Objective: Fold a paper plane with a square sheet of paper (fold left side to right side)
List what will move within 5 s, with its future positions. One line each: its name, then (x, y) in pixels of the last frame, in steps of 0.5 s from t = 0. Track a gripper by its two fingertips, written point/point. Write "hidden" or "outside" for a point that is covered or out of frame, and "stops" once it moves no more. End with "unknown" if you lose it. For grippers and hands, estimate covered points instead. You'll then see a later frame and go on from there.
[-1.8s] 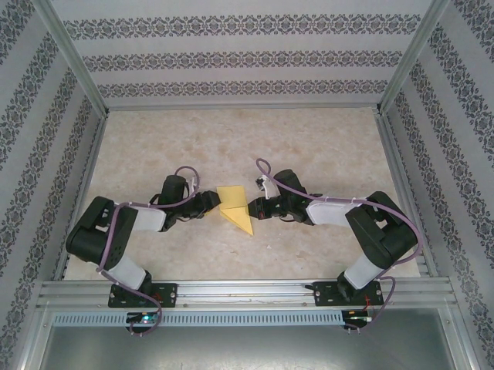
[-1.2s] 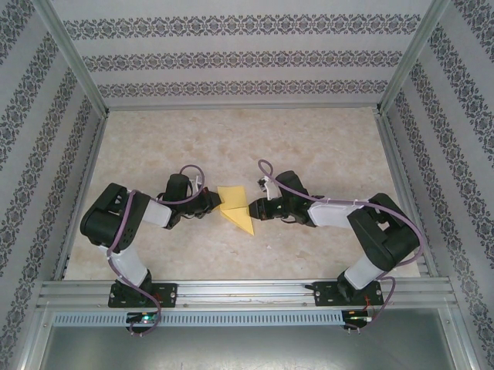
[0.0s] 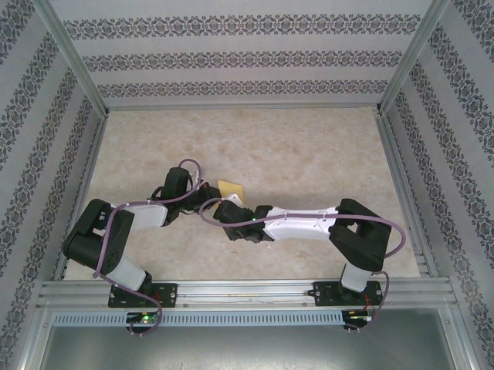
yellow paper sheet: (232, 206) (232, 206) (230, 208) (228, 211) (226, 213) stops
robot's left gripper: (224, 197)/(224, 197) (224, 197)/(224, 197) (223, 197)/(223, 197) (213, 195)/(217, 192) (196, 194)/(201, 190) (199, 203)/(204, 200) (210, 211)/(216, 207) (215, 214)/(222, 210) (218, 213)/(226, 210) stops
robot's right gripper: (231, 226)/(243, 219) (236, 226)/(243, 222) (237, 224)/(240, 223) (239, 224)/(239, 224) (238, 226)/(238, 226) stops

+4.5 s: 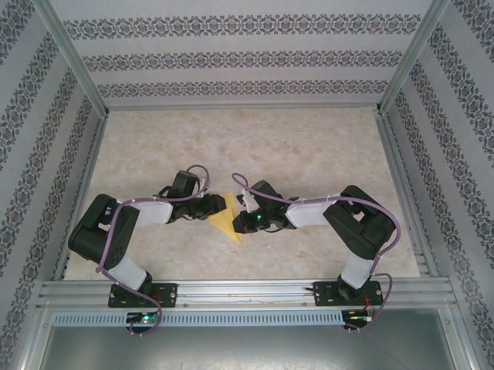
robot's left gripper: (219, 211)/(226, 207) (219, 210)/(226, 207) (219, 210)/(226, 207) (219, 210)/(226, 207) (219, 210)/(226, 207) (219, 210)/(226, 207) (219, 210)/(226, 207) (218, 210)/(226, 207) (217, 207)/(222, 205) (230, 206)/(230, 206) (228, 209)/(228, 209)
robot's right gripper: (234, 229)/(234, 229) (231, 228)/(235, 228) (234, 215)/(240, 215) (230, 213)/(235, 213) (232, 214)/(233, 214) (236, 216)/(236, 216) stops

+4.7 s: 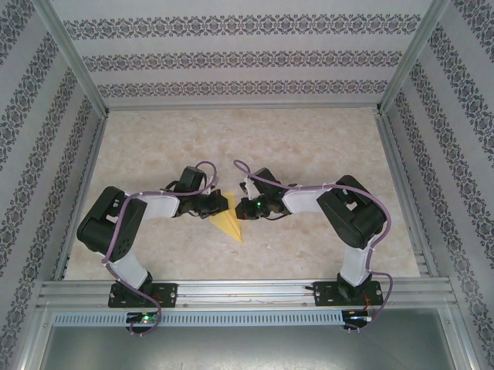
robot's right gripper: (237, 217)/(237, 217) (237, 217)/(237, 217) (237, 217)/(237, 217) (235, 215)/(239, 215) (238, 215)/(238, 215) (230, 231)/(230, 231) (233, 236)/(233, 236) (234, 236)/(234, 236) (236, 237)/(236, 237) (237, 239)/(237, 239) (243, 245)/(243, 245)

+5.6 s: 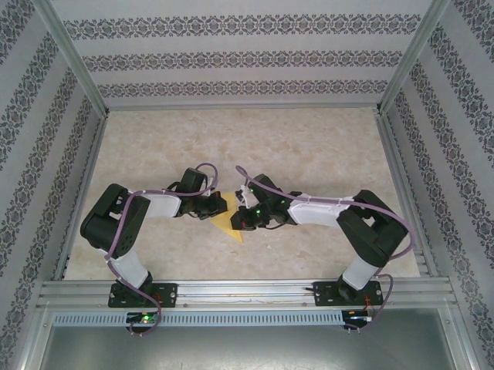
robot's left gripper: (227, 210)/(227, 210) (227, 210)/(227, 210) (227, 210)/(227, 210) (224, 206)/(224, 206) (228, 213)/(228, 213) (232, 217)/(232, 217) (232, 216)/(232, 216) (228, 211)/(229, 210) (222, 200)/(223, 200) (217, 190)/(217, 190) (205, 175)/(205, 175)

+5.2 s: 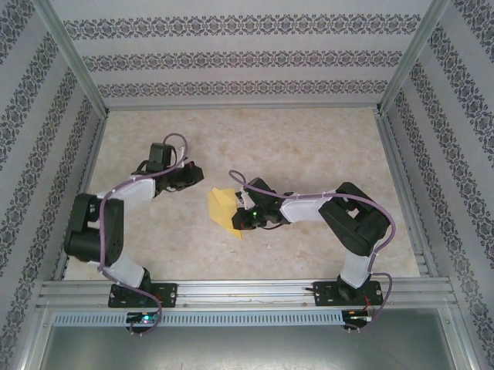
robot's left gripper: (204, 176)/(204, 176) (227, 203)/(228, 203) (228, 208)/(228, 208) stops

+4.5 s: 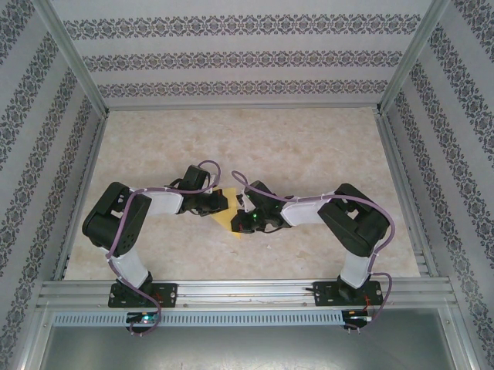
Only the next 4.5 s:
yellow paper sheet: (225, 210) (225, 209) (224, 209) (224, 209) (224, 208) (224, 208) (225, 207) (237, 184) (235, 175) (232, 176)
robot's left gripper: (227, 207)/(227, 207) (227, 207)/(227, 207) (227, 207)/(227, 207) (226, 201)/(229, 200) (200, 179)/(211, 179) (191, 186)/(203, 185) (190, 186)/(204, 185) (206, 180)/(213, 178) (226, 174)/(228, 173) (230, 173)/(232, 173)
robot's right gripper: (232, 230)/(232, 230) (235, 235)/(235, 235) (239, 239)/(239, 239) (245, 226)/(250, 227) (234, 212)/(243, 210) (230, 211)/(236, 210) (232, 211)/(233, 211) (247, 186)/(247, 186) (248, 178)/(248, 178) (243, 182)/(243, 182)

